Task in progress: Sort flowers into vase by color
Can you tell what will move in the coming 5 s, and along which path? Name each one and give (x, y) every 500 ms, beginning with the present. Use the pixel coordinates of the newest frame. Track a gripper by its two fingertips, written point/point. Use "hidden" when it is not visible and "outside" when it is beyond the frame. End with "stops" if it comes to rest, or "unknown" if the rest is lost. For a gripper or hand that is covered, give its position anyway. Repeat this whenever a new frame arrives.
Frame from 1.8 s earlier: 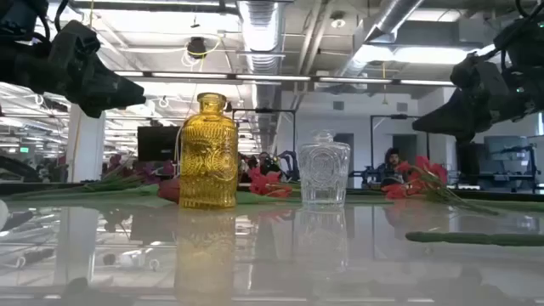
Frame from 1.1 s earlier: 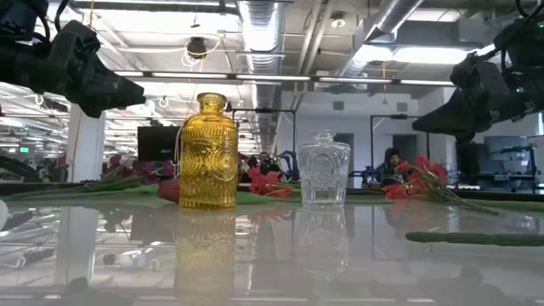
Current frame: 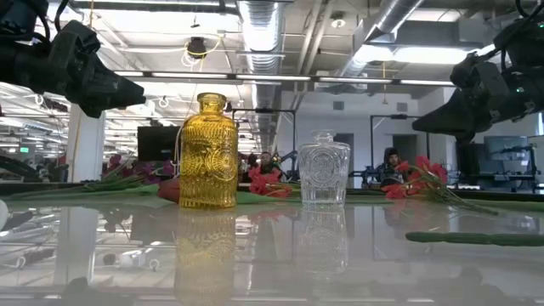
red flower sprig: (428, 183) (428, 183) (428, 183) (428, 183) (428, 183) (427, 183) (426, 184) (384, 117) (338, 13) hidden hidden
robot's left gripper: (144, 101)/(143, 94) (144, 101)/(143, 87) (154, 72)/(154, 55) (199, 85)/(200, 73) (223, 84)/(225, 75) (218, 94)/(221, 85) (217, 96)/(220, 88) (216, 101)/(218, 93) (216, 99)/(219, 91) (217, 97)/(220, 90) (215, 101)/(218, 95)
robot's right gripper: (411, 133)/(411, 134) (409, 129)/(409, 130) (405, 97)/(404, 98) (409, 118)/(411, 124) (440, 151)/(452, 155) (450, 181)/(461, 179) (433, 204)/(449, 199) (404, 173)/(405, 173) (333, 21)/(334, 23) outside outside

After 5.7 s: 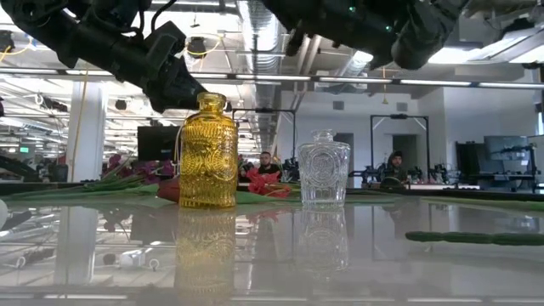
red flower sprig: hidden hidden (338, 10) (333, 17) (328, 35) (328, 60) (328, 69) (323, 70) stops
red flower sprig: (299, 187) (299, 187) (299, 187) (299, 187) (299, 187) (299, 187) (299, 187) (299, 187) (299, 187) (309, 182) (347, 98)
robot's left gripper: (211, 109)/(215, 103) (205, 121)/(208, 116) (207, 117)/(211, 112) (207, 116)/(211, 111) (207, 116)/(211, 111) (210, 135)/(214, 131) (213, 132)/(217, 129) (213, 132)/(217, 129) (215, 129)/(219, 126) (216, 127)/(220, 124) (218, 127)/(221, 122)
robot's right gripper: outside (314, 15)/(314, 16) (324, 33)/(324, 34) (320, 36)/(320, 38) (313, 56)/(312, 64) (345, 82)/(338, 102) (367, 122)/(365, 125) (355, 169)/(355, 167) (355, 197)/(352, 194) (363, 185)/(363, 185) (364, 113)/(364, 113)

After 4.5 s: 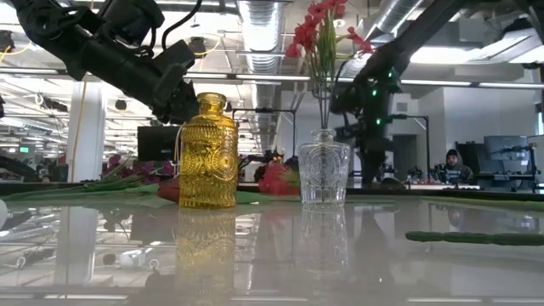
red flower sprig: (324, 70) (324, 70) (324, 70) (324, 70) (324, 70) (326, 69) (330, 69) (333, 68) stops
red flower sprig: (309, 182) (347, 98) (369, 35) (394, 4) (350, 7) (327, 15) (325, 27) (324, 38) (323, 41) stops
robot's left gripper: (216, 127)/(220, 124) (218, 127)/(221, 122) (218, 127)/(221, 122) (224, 112)/(228, 109) stops
robot's right gripper: (363, 185)/(363, 185) (364, 113)/(364, 113) (382, 47)/(382, 47) outside (342, 36)/(342, 37) (321, 37)/(321, 37) (319, 51)/(319, 52) (320, 67)/(320, 68) (321, 88)/(320, 93) (368, 107)/(360, 113) (468, 147)/(438, 144)

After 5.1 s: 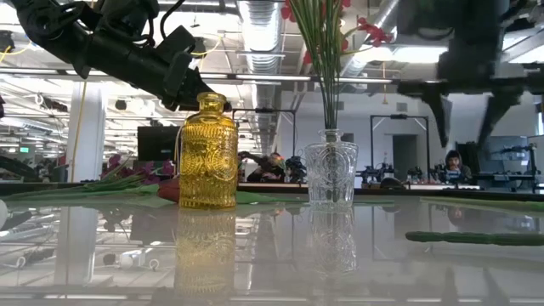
red flower sprig: (321, 44) (321, 44) (321, 44) (321, 44) (321, 44) (321, 44) (318, 45) (311, 45) (306, 44) stops
white tulip with green leaves: (497, 204) (497, 204) (497, 204) (461, 141) hidden (360, 4) (353, 13) (342, 27) (347, 37) stops
robot's left gripper: (224, 109)/(228, 107) (223, 112)/(227, 110) (223, 112)/(227, 110) (223, 112)/(227, 110) (223, 112)/(227, 110) (223, 112)/(227, 110) (223, 112)/(227, 110) (223, 112)/(227, 110) (223, 112)/(227, 110) (223, 112)/(227, 110) (197, 116)/(193, 103)
robot's right gripper: (479, 152)/(445, 150) (517, 186)/(485, 193) (535, 214)/(505, 217) (489, 168)/(486, 168) outside outside (352, 8)/(352, 8) (339, 48)/(338, 48) (342, 49)/(337, 54) (393, 34)/(376, 55) (480, 5)/(442, 45)

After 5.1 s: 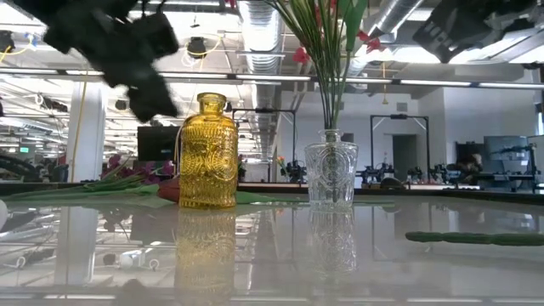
white flower with thick stem: (2, 214) (2, 214) (2, 214) (7, 212) (52, 112) (101, 28) (166, 7) (222, 7) (240, 8) (293, 12) (346, 16)
robot's left gripper: (175, 111)/(168, 93) (30, 145)/outside outside outside (96, 86)/(96, 86) outside outside outside outside outside (160, 37)/(156, 27)
robot's right gripper: outside/(453, 40) (522, 16)/(462, 61) (507, 40)/(448, 77) outside/(490, 61) outside/(466, 27) outside outside outside outside outside (360, 26)/(360, 26)

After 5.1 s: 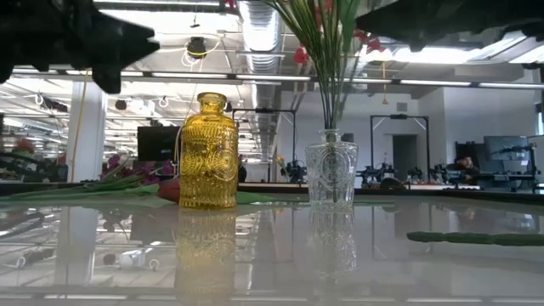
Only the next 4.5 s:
clear glass vase: (331, 170) (329, 170) (329, 170) (321, 171) (327, 171) (332, 172) (340, 172) stops
red flower sprig: (332, 71) (332, 71) (337, 70) (319, 71) (318, 72) (316, 72) (320, 73) (323, 73) (329, 72) (331, 72)
red flower sprig: (306, 44) (308, 44) (309, 44) (316, 44) (320, 46) (324, 47) (327, 49) (330, 49) stops
white flower with thick stem: (357, 17) (350, 27) (351, 31) (344, 41) (345, 44) (347, 46) (350, 52) stops
robot's left gripper: (160, 46)/(156, 36) (175, 48)/(171, 39) (182, 61)/(180, 53) (182, 61)/(180, 53) (182, 62)/(179, 54) stops
robot's right gripper: (354, 28)/(354, 29) (343, 37)/(343, 38) (347, 42)/(347, 42) (338, 56)/(338, 57) (336, 75)/(336, 75) (334, 73)/(335, 74) (337, 89)/(337, 90) (338, 91)/(338, 93) (341, 93)/(342, 104) (391, 89)/(386, 98)

